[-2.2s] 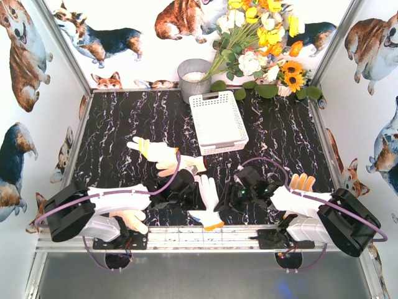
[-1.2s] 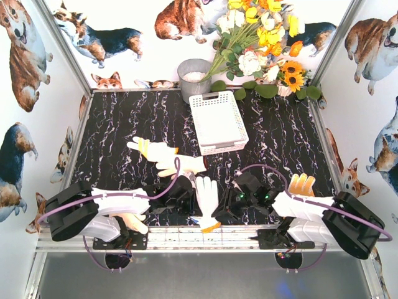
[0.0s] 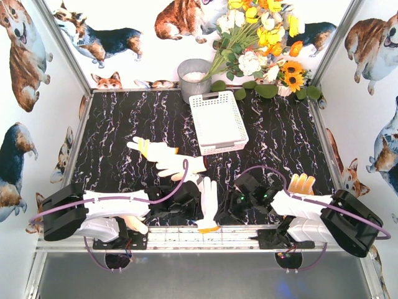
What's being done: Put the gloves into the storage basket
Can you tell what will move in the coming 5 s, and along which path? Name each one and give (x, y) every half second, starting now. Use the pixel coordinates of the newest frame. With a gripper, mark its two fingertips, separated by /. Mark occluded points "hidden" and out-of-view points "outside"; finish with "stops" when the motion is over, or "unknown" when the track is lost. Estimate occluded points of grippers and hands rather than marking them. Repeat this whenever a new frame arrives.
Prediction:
white and blue gloves with orange cuffs: (205, 204) (205, 204) (205, 204) (204, 204) (204, 201) (203, 197) (203, 197) (203, 197) (204, 198) (204, 200) (203, 187)
robot's left gripper: (201, 217)/(203, 217) (201, 220)/(202, 221) (201, 220)/(202, 220) (197, 216)/(205, 218) (199, 214)/(211, 225) (201, 207)/(214, 221) (206, 212)/(207, 213) (204, 211)/(204, 211) (205, 211)/(205, 211) (207, 213)/(207, 213) (208, 214)/(208, 214)
robot's right gripper: (215, 219)/(220, 223) (210, 221)/(216, 225) (209, 224)/(214, 226) (210, 223)/(211, 223) (209, 214)/(209, 214) (207, 207)/(208, 207) (207, 206)/(207, 206) (207, 195)/(212, 207) (209, 198)/(216, 210) (203, 201)/(211, 211) (201, 202)/(202, 204)

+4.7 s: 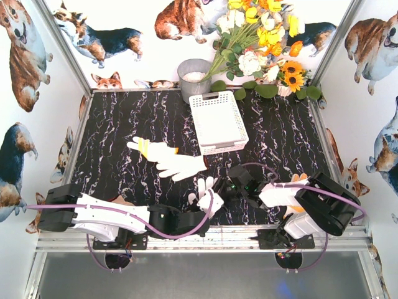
white and blue gloves with orange cuffs: (205, 201) (202, 175) (198, 148) (195, 122) (203, 114) (215, 112) (217, 117) (217, 122) (214, 125) stops
robot's left gripper: (208, 215)/(208, 215) (206, 212)/(206, 212) (197, 179)/(197, 179) (188, 138)/(188, 138) (196, 122)/(196, 122) (211, 120)/(211, 120) (213, 130)/(213, 130) (215, 132)/(218, 135) (202, 111)/(217, 124) (178, 115)/(195, 125) (167, 115)/(186, 124)
robot's right gripper: (201, 201)/(206, 208) (198, 196)/(198, 196) (187, 163)/(188, 163) (182, 129)/(182, 129) (189, 118)/(189, 118) (200, 118)/(200, 118) (209, 131)/(209, 131) (214, 133)/(215, 133) (213, 129)/(214, 129) (210, 128)/(215, 128) (217, 126)/(226, 125)

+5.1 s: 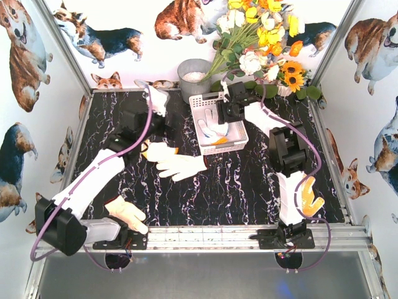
white glove with yellow palm: (154, 150) (154, 150) (154, 150) (154, 150) (154, 150) (155, 150) (150, 150) (137, 154) (129, 175) (159, 197) (186, 205)
robot's left gripper: (160, 116)/(180, 124) (148, 124)/(168, 130) (143, 130)/(164, 134) (133, 149)/(153, 144) (141, 160)/(151, 153) (145, 158)/(152, 153) (143, 155)/(143, 155) (131, 150)/(131, 150) (127, 167)/(127, 167) (160, 193)/(160, 193) (206, 192)/(221, 195)
robot's right gripper: (219, 122)/(228, 120) (222, 119)/(226, 118) (221, 127)/(224, 127) (221, 122)/(228, 121) (241, 132)/(250, 130) (245, 147)/(254, 146) (244, 148)/(254, 147) (244, 147)/(253, 147) (240, 150)/(249, 150) (238, 153)/(247, 154) (239, 158)/(249, 159)

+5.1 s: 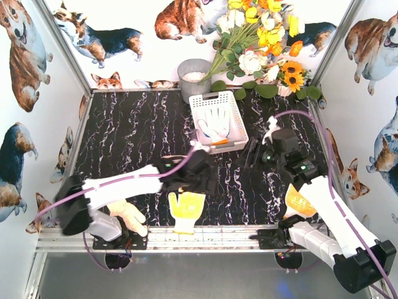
white glove with yellow palm: (187, 206) (188, 206) (188, 206) (190, 206) (201, 204) (214, 198) (216, 195) stops
white glove with yellow palm: (302, 199) (302, 199) (302, 199) (302, 199) (302, 199) (302, 199) (302, 199) (302, 199) (302, 199) (299, 198) (291, 194)
robot's left gripper: (201, 189)/(216, 191) (174, 205)/(187, 206) (171, 208)/(183, 209) (172, 212)/(181, 212) (189, 210)/(192, 210) (201, 205)/(204, 204) (196, 199)/(205, 198) (161, 160)/(181, 158) (122, 152)/(143, 148) stops
robot's right gripper: (236, 162)/(245, 163) (215, 189)/(222, 191) (202, 199)/(208, 199) (198, 201)/(203, 200) (214, 196)/(214, 196) (229, 191)/(229, 191) (228, 187)/(233, 187) (262, 169)/(278, 175) (292, 184)/(307, 197) (287, 184)/(297, 194) (287, 186)/(287, 186)

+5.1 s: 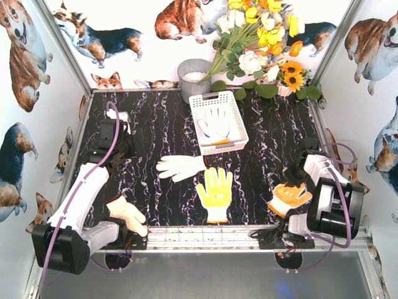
white glove with yellow palm: (290, 194) (274, 183) (257, 172) (243, 162) (217, 174) (191, 183) (172, 180) (180, 186) (189, 190) stops
robot's left gripper: (123, 150)/(144, 148) (135, 155)/(155, 152) (176, 164)/(192, 166) (225, 175)/(239, 185) (222, 176)/(222, 176) (181, 189)/(182, 189) (163, 193)/(170, 194) (167, 188)/(180, 188) (165, 186)/(177, 185) (172, 183)/(182, 181) (178, 183)/(184, 181)
robot's right gripper: (284, 185)/(284, 185) (260, 173)/(260, 173) (247, 170)/(247, 170) (244, 161)/(245, 161) (231, 164)/(231, 164) (189, 171)/(189, 171) (176, 175)/(176, 175) (188, 182)/(189, 182) (201, 188)/(203, 188) (200, 187)/(206, 187) (199, 187)/(207, 187)

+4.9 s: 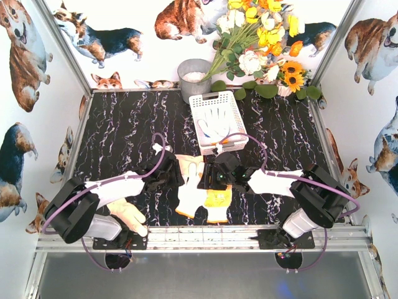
white glove with yellow palm: (216, 195) (218, 195) (220, 195) (224, 196) (224, 196) (222, 195) stops
white glove with yellow palm: (191, 190) (193, 190) (195, 189) (197, 189) (197, 189) (197, 189) (197, 189) (195, 191) (204, 192) (209, 194) (213, 194)
robot's left gripper: (177, 183)/(184, 182) (182, 182)/(185, 181) (180, 183)/(183, 182) (182, 181)/(184, 181) (185, 181)/(188, 180) (188, 179)/(191, 178) (187, 181)/(187, 181) (186, 179)/(186, 179) (192, 180)/(192, 180) (196, 186)/(202, 185) (201, 193)/(205, 192)
robot's right gripper: (199, 186)/(207, 187) (203, 185)/(211, 185) (206, 185)/(212, 185) (210, 184)/(214, 185) (207, 184)/(213, 185) (204, 182)/(208, 183) (205, 179)/(206, 179) (204, 180)/(205, 180) (214, 179)/(214, 179) (216, 180)/(216, 180) (217, 187)/(222, 190)

